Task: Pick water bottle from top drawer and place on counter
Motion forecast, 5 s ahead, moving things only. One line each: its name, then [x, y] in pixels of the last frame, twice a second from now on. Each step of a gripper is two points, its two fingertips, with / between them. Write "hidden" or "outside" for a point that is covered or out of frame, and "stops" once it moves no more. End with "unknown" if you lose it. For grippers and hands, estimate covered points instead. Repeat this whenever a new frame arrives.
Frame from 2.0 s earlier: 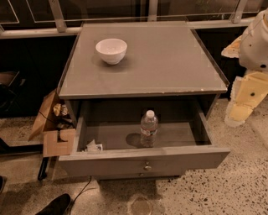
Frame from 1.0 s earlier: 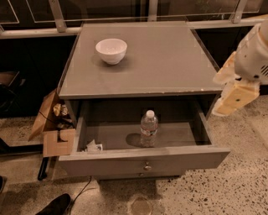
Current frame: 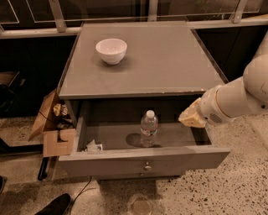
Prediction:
robot gripper with yellow fingers: [180, 120]/[181, 117] [179, 119]/[181, 116] [179, 119]/[181, 116] [177, 125]/[180, 117] [171, 135]/[181, 113] [163, 141]/[179, 110] [155, 147]/[176, 106] [147, 147]/[168, 107] [143, 146]/[163, 106] [140, 144]/[159, 107] [140, 140]/[155, 111]

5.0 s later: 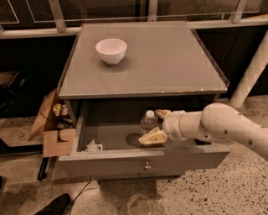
clear plastic water bottle: [149, 129] [148, 129] [148, 128] [147, 124] [144, 100] [141, 75] [138, 63] [136, 58] [135, 56] [137, 57] [138, 57]
robot gripper with yellow fingers: [140, 140]/[155, 111] [142, 133]/[153, 116] [142, 131]/[153, 115] [141, 126]/[152, 110] [137, 103]/[148, 86] [133, 78]/[144, 61] [129, 66]/[140, 50] [127, 61]/[138, 46] [126, 58]/[137, 44] [128, 58]/[139, 44] [129, 57]/[140, 45]

